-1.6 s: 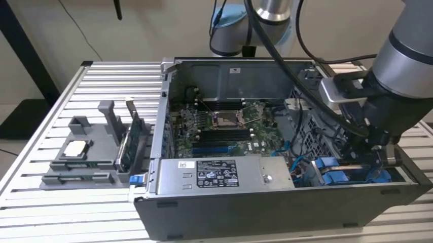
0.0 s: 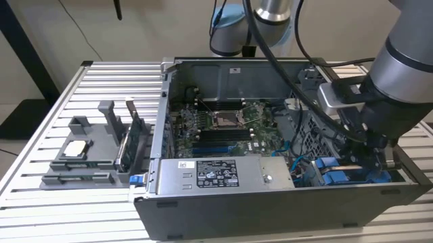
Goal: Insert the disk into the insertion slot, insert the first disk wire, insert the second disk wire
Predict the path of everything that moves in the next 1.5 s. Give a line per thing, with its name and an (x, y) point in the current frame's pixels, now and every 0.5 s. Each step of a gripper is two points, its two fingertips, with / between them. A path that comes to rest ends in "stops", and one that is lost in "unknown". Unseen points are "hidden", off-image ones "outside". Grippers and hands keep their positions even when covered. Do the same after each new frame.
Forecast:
gripper: (347, 156)/(349, 160) (348, 152)/(351, 159) (350, 149)/(354, 156) (353, 145)/(356, 152)

